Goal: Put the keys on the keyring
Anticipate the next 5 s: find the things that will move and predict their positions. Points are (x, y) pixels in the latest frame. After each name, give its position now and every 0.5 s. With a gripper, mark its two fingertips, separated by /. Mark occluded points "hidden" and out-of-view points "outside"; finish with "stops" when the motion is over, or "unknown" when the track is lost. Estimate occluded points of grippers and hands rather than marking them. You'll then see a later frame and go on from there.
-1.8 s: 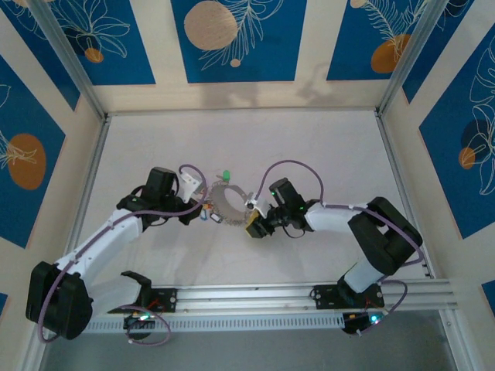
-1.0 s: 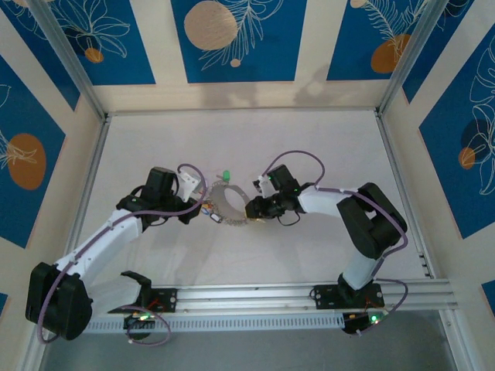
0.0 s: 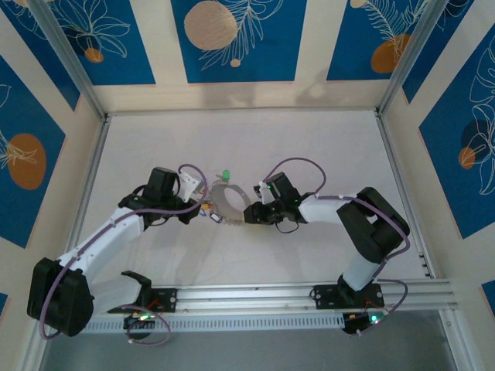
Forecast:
robot's right gripper: (244, 218)/(251, 218) (229, 221)/(235, 221) (240, 209)/(247, 207) (242, 220)/(252, 219) (237, 224)/(244, 223) (238, 213)/(246, 211) (248, 216)/(257, 216) (250, 213)/(260, 214) (254, 210)/(265, 211) (254, 212)/(258, 211) (252, 224)/(254, 219)

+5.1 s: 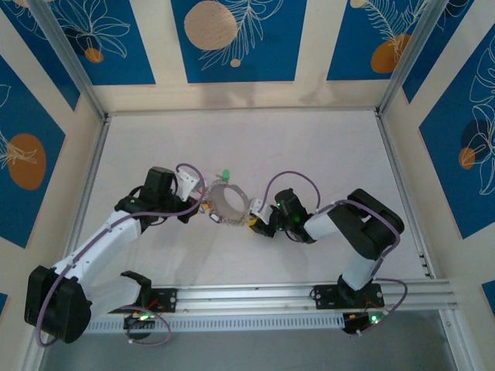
robot's right gripper: (249, 222)/(250, 218) (247, 220)/(249, 215) (250, 219)/(252, 214) (248, 216)/(250, 210) (246, 215)/(247, 211) (245, 214)/(245, 214) (241, 210)/(241, 209) (247, 217)/(247, 217) (248, 218)/(248, 218) (251, 220)/(251, 219) (252, 223)/(254, 218)

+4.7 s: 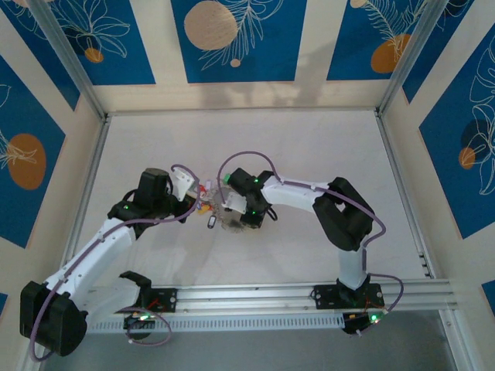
robot's right gripper: (251, 223)/(252, 219) (255, 223)/(257, 218) (260, 236)/(260, 228) (253, 226)/(253, 218) (250, 221)/(249, 215) (252, 225)/(252, 218) (254, 224)/(253, 218) stops

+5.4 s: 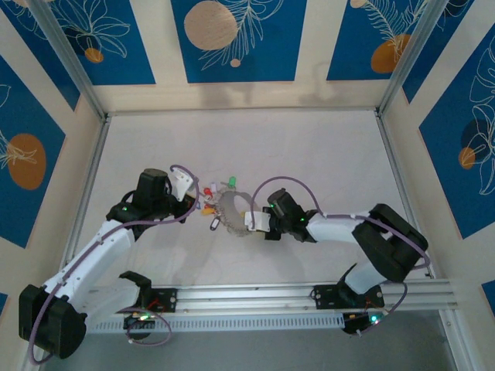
large metal keyring with tagged keys: (234, 210) (235, 216) (237, 221) stops
key with blue tag: (198, 205) (211, 219) (224, 232) (232, 236) (239, 237) (241, 237) (243, 238) stops
robot's left gripper: (196, 200)/(196, 200) (217, 212)/(217, 212) (228, 222)/(228, 222) (235, 229)/(235, 229) (240, 229)/(240, 229) (243, 234)/(243, 234) (244, 236)/(244, 236) (243, 235)/(243, 235) (241, 234)/(241, 234) stops
robot's right gripper: (256, 224)/(256, 223) (248, 221)/(248, 220) (246, 228)/(246, 227) (246, 231)/(246, 231) (245, 232)/(245, 232) (245, 235)/(245, 235) stops

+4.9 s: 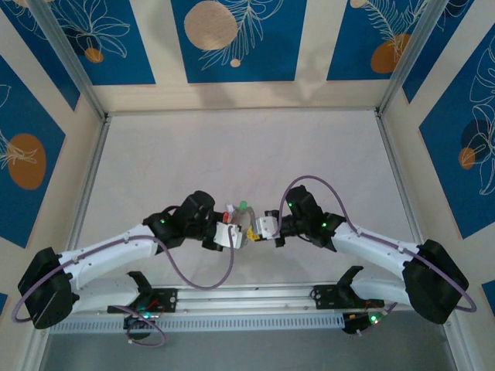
key with blue tag: (244, 240) (241, 242) (228, 235) (212, 229) (190, 228) (196, 220) (200, 216) (200, 216) hidden hidden hidden
robot's left gripper: (239, 234)/(239, 234) (237, 237)/(237, 237) (232, 229)/(232, 229) (195, 215)/(195, 215) (183, 222)/(183, 222) (189, 215)/(189, 215) (191, 212)/(193, 215) (189, 192)/(196, 199) (237, 208)/(238, 220) (243, 220)/(242, 232) (250, 223)/(249, 231)

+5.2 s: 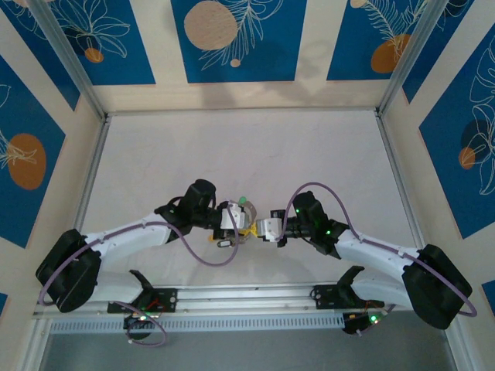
robot's left gripper: (250, 223)/(249, 230) (248, 223)/(247, 231) (249, 228)/(249, 230) (247, 225)/(247, 225) (247, 224)/(247, 224) (248, 225)/(248, 225) (249, 224)/(249, 224) (247, 218)/(247, 226) (211, 200)/(217, 214) (188, 205)/(197, 215) (191, 211)/(198, 217)

